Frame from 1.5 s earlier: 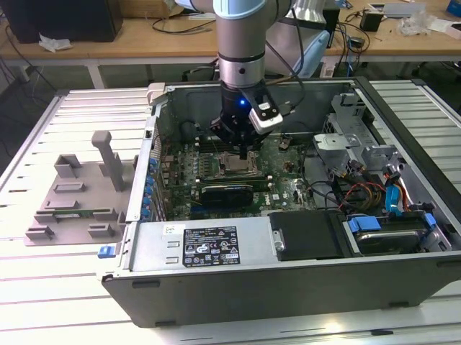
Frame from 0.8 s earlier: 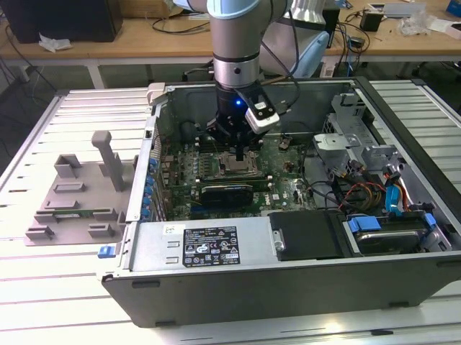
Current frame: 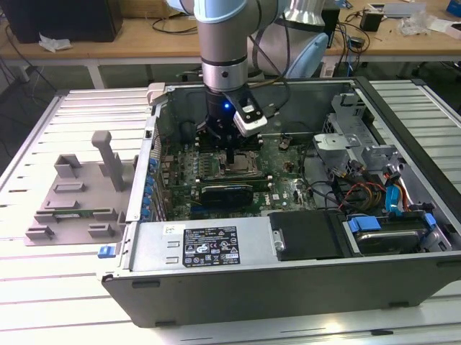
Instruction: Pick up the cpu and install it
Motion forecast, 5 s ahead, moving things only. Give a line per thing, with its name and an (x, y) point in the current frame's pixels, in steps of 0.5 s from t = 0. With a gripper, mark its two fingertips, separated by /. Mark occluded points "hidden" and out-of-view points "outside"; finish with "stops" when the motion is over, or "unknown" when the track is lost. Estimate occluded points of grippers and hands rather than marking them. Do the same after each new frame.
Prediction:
gripper: (230, 163)/(230, 163) (227, 164)/(226, 164) (225, 165)/(225, 165) (224, 166)/(224, 166) (224, 167)/(224, 167) (224, 167)/(224, 167) (224, 157)/(224, 157) (224, 155)/(224, 155) (226, 155)/(225, 155) (238, 154)/(237, 154) (239, 153)/(239, 153)

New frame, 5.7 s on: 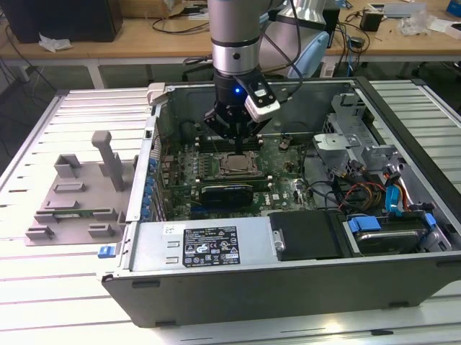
gripper: (239, 153)/(239, 153) (239, 153)/(239, 153) (239, 153)/(239, 153) (238, 153)/(237, 153) (231, 153)/(231, 153) (220, 153)/(220, 153) (213, 153)/(213, 153) (210, 153)/(210, 153) (210, 152)/(210, 152) (210, 146)/(209, 146) (209, 144)/(209, 144)

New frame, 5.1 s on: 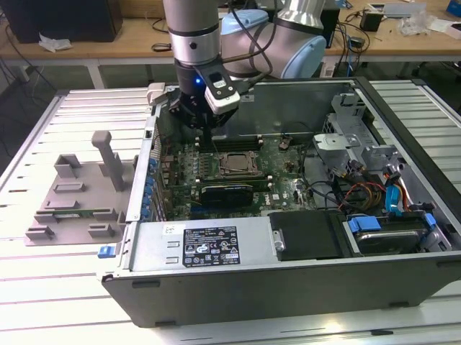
thin metal socket locking lever: (215, 145) (215, 145) (215, 145) (215, 145) (215, 145) (217, 144) (224, 144) (233, 146) stops
gripper: (209, 142)/(209, 142) (205, 140)/(205, 140) (204, 140)/(204, 140) (204, 139)/(203, 139) (203, 136)/(203, 136) (207, 135)/(207, 135) (220, 136)/(220, 136) (227, 136)/(227, 136) (228, 137)/(228, 137) (230, 139)/(230, 139) (230, 141)/(230, 141)

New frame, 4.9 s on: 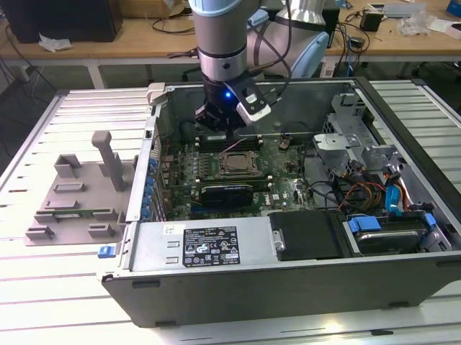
gripper: (230, 141)/(230, 141) (232, 142)/(232, 142) (236, 144)/(235, 144) stops

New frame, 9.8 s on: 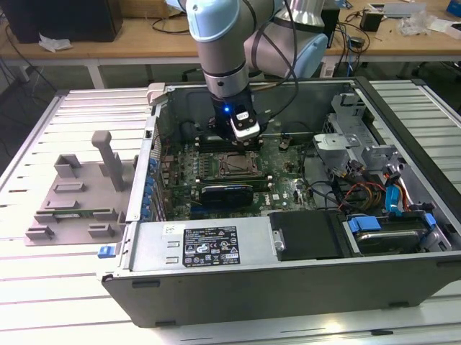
gripper: (243, 151)/(243, 151) (243, 149)/(243, 149) (244, 144)/(243, 144) (244, 141)/(244, 141) (244, 141)/(244, 141) (243, 141)/(243, 141) (236, 143)/(235, 143) stops

